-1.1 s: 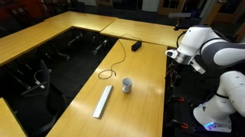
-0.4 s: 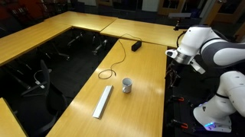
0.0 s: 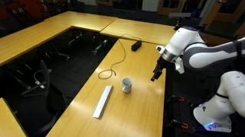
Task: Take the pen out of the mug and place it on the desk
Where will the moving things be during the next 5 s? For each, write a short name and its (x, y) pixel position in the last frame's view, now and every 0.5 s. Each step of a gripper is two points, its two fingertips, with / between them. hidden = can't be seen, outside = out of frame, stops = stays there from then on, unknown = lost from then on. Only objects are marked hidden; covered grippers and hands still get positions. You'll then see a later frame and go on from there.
gripper: (154, 73)/(152, 80) (140, 72)/(134, 77) (139, 77)/(131, 80) (138, 79)/(129, 81) (138, 79)/(129, 81) (132, 80)/(128, 80) (131, 81)/(124, 81) (129, 82)/(124, 82) (130, 84)/(126, 84) (128, 85)/(127, 85) (126, 82)/(126, 82)

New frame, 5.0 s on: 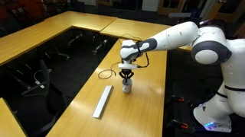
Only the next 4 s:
thin pen: (127, 84) (127, 84) (127, 84) (127, 84) (126, 84) (127, 80) (133, 79) (135, 83) (137, 86)
gripper: (126, 82)/(126, 82) (127, 82)/(126, 82) (128, 85)/(126, 85) (127, 86)/(125, 86) (126, 85)/(125, 85) (126, 81)/(125, 80) (135, 76)/(133, 77) (140, 79)/(139, 79) (139, 84)/(137, 85)

